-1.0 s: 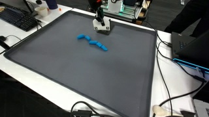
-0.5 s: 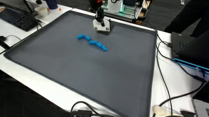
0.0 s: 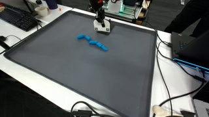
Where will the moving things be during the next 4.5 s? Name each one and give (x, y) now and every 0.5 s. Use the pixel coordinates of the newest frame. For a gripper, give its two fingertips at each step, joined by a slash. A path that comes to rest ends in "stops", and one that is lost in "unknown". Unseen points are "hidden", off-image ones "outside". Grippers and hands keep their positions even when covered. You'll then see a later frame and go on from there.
gripper: (104, 26)/(104, 27) (104, 27)/(104, 27) (104, 27)/(104, 27) (104, 27)/(104, 28) (105, 27)/(104, 29) (105, 24)/(103, 29) (105, 21)/(102, 27) (103, 13)/(101, 20) (97, 6)/(99, 12) (92, 2)/(100, 6)

